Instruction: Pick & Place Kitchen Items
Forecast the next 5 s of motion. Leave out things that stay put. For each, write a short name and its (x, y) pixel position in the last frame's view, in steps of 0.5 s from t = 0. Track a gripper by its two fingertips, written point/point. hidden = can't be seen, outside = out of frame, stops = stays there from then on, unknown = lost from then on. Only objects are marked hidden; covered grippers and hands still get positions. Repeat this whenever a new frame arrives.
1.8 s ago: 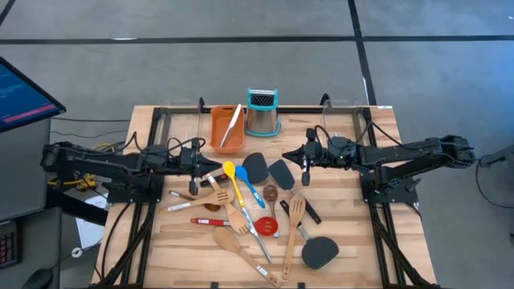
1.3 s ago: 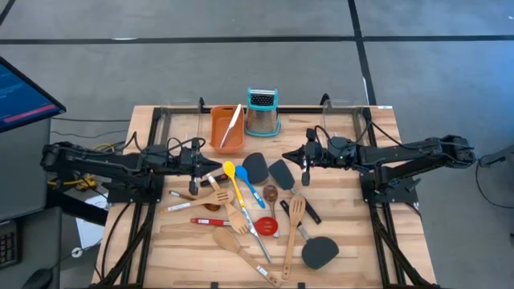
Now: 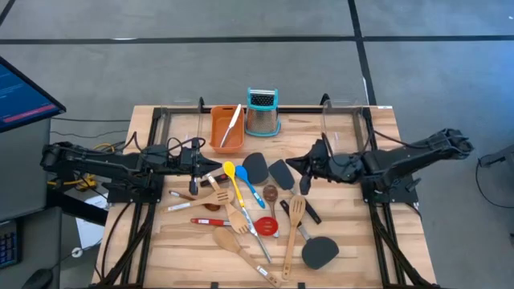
robot's right gripper: (287, 162)/(287, 162) (290, 180)/(290, 180) (281, 196)/(281, 196) (286, 218)/(286, 218) (297, 232)/(297, 232) (296, 234)/(296, 234) (291, 240)/(292, 240) (287, 242)/(296, 240) (287, 247)/(295, 245) (288, 246)/(295, 244) (291, 250)/(298, 247)

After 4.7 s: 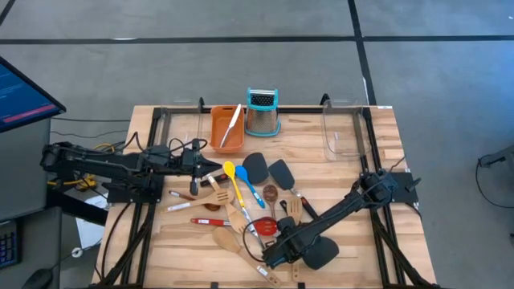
wooden slotted spatula: (295, 237) (295, 237) (294, 237) (292, 238) (290, 237) (289, 231) (290, 220) (295, 192) (302, 152) (310, 113) (328, 86)
robot's right gripper: (288, 246)/(296, 244) (292, 250)/(299, 248) (291, 255)/(298, 253) (292, 253)/(296, 252) (292, 254)/(297, 253) (291, 249)/(295, 248) (296, 238)/(300, 237) (288, 212)/(292, 211) (299, 171)/(304, 170) (313, 132)/(317, 130) (331, 105)/(335, 103)

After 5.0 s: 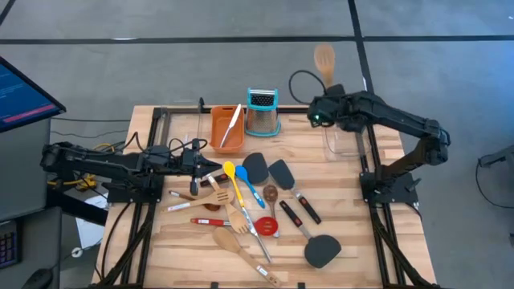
wooden slotted spatula: (328, 86) (335, 95) (339, 103) (342, 111) (343, 117) stops
robot's right gripper: (331, 105)/(335, 103) (342, 113)/(346, 111) (341, 121)/(345, 121) (342, 128)/(346, 128) (343, 136)/(346, 135) (338, 136)/(350, 134) (329, 121)/(337, 120) (308, 136)/(310, 134) (293, 164)/(293, 163) (295, 168)/(296, 167) (297, 171)/(297, 171)

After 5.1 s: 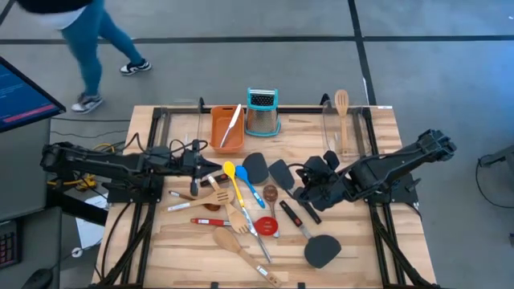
robot's right gripper: (297, 171)/(297, 170) (297, 170)/(297, 170) (297, 170)/(297, 169) (297, 162)/(297, 162) (297, 159)/(297, 158) (296, 163)/(296, 163) (299, 179)/(299, 179) (299, 190)/(299, 190) (304, 204)/(304, 204) (312, 210)/(312, 210) (316, 211)/(316, 211)

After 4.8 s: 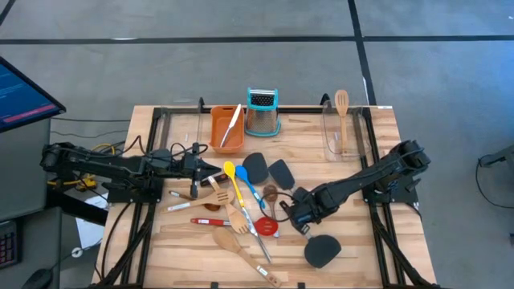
robot's right gripper: (309, 213)/(309, 213) (319, 202)/(319, 202) (314, 209)/(316, 207) (312, 214)/(319, 207) (308, 215)/(315, 208) (307, 213)/(314, 206) (306, 213)/(313, 207) (310, 217)/(316, 211) stops

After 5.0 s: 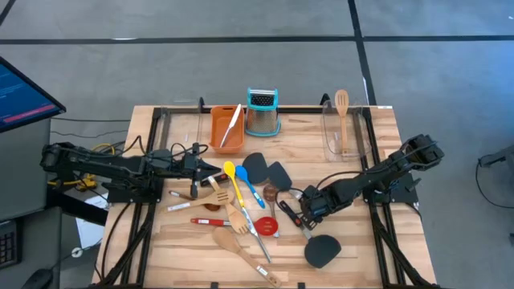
narrow black spatula: (293, 191) (295, 184) (287, 154) (277, 138) (274, 139) (271, 139) stops
robot's left gripper: (221, 171)/(221, 171) (221, 171)/(221, 171) (221, 171)/(221, 171) (222, 162)/(222, 164) (238, 153)/(240, 162) (260, 142)/(263, 153) (265, 134)/(269, 145) (274, 138)/(278, 149) (276, 137)/(279, 145) (277, 139)/(278, 143) (278, 142)/(278, 144)
robot's right gripper: (311, 215)/(314, 212) (312, 207)/(315, 204) (300, 171)/(303, 167) (285, 154)/(289, 150) (273, 149)/(277, 145) (277, 147)/(281, 143) stops

